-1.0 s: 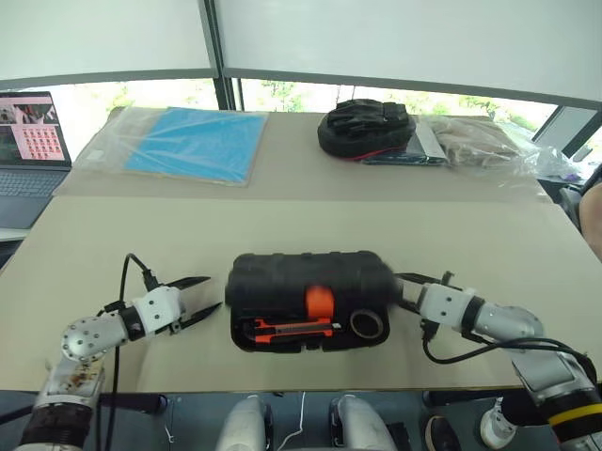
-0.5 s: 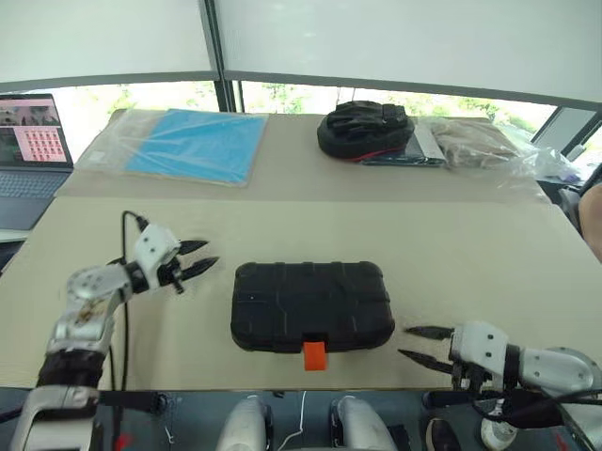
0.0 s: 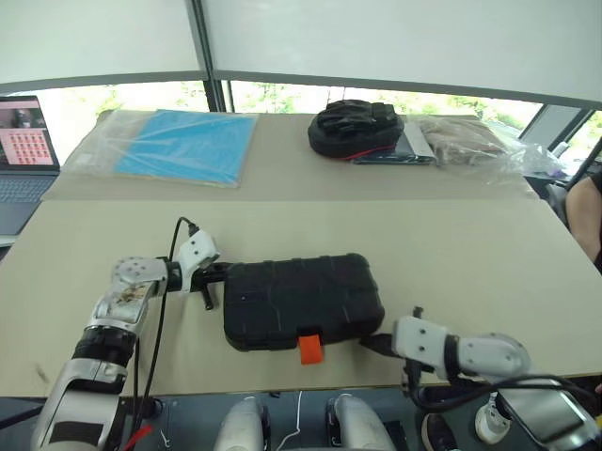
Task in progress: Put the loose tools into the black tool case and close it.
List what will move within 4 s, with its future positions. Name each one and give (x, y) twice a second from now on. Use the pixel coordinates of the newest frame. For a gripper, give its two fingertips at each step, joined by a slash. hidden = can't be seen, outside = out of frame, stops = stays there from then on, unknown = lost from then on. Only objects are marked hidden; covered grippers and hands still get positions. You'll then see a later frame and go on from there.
black tool case: (303, 303) (293, 281) (295, 281) (295, 281) (291, 279) (288, 277) stops
left gripper: (235, 265)/(235, 271) (226, 278)/(224, 285) (254, 261)/(255, 263) (292, 257)/(293, 260) stops
right gripper: (360, 339)/(358, 342) (350, 283)/(349, 286) (346, 299)/(345, 302) (340, 319)/(339, 321) (331, 312)/(330, 315) (322, 307)/(321, 310) (323, 307)/(322, 310) (321, 304)/(320, 307) (320, 302)/(319, 304)

